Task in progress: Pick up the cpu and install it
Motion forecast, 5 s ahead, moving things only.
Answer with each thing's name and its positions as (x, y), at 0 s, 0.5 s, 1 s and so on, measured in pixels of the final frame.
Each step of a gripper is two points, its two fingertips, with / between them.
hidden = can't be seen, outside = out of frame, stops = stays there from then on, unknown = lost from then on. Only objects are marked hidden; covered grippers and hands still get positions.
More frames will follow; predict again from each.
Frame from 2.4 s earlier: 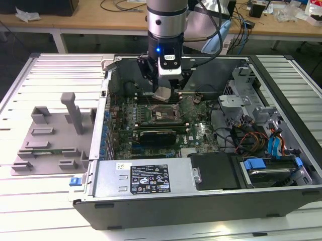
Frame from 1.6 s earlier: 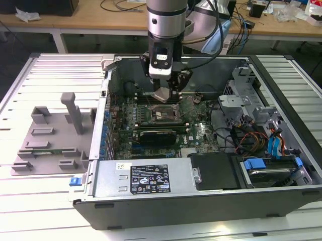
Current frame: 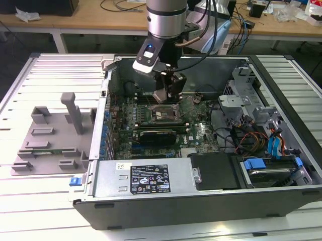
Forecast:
square silver CPU: (162, 95) (162, 95) (162, 95) (162, 95) (162, 97) (163, 99) (163, 101) (163, 103) (163, 104) stops
gripper: (169, 102)/(161, 92) (168, 103)/(161, 92) (167, 103)/(162, 92) (166, 103)/(163, 93) (166, 104)/(163, 93) (167, 106)/(165, 95) (167, 109)/(164, 98) (167, 111)/(164, 100) stops

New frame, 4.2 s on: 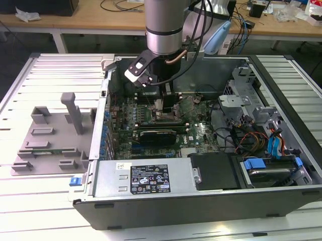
square silver CPU: (163, 104) (163, 105) (164, 106) (164, 107) (165, 108) (165, 109) (164, 110) stops
gripper: (166, 112)/(164, 101) (167, 112)/(164, 101) (168, 113)/(166, 102) (168, 114)/(166, 104) (168, 115)/(166, 104) (168, 115)/(166, 105) (167, 117)/(166, 107) stops

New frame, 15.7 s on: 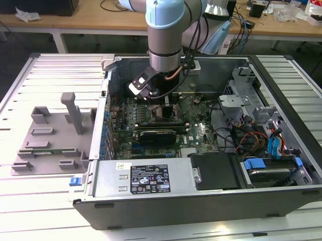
gripper: (166, 120)/(165, 109) (166, 120)/(165, 109) (166, 120)/(165, 108) (166, 118)/(165, 106) (166, 117)/(165, 105) (166, 117)/(165, 105) (166, 113)/(166, 110) stops

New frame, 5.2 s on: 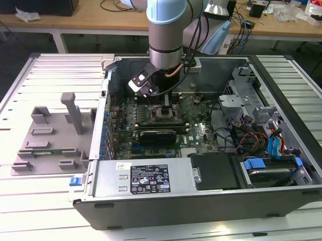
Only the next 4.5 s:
gripper: (165, 114)/(165, 114) (165, 113)/(165, 113) (165, 110)/(165, 110) (166, 103)/(166, 103) (166, 103)/(166, 103) (166, 103)/(166, 103) (166, 103)/(166, 103) (166, 99)/(166, 99) (168, 94)/(168, 94) (177, 94)/(177, 94)

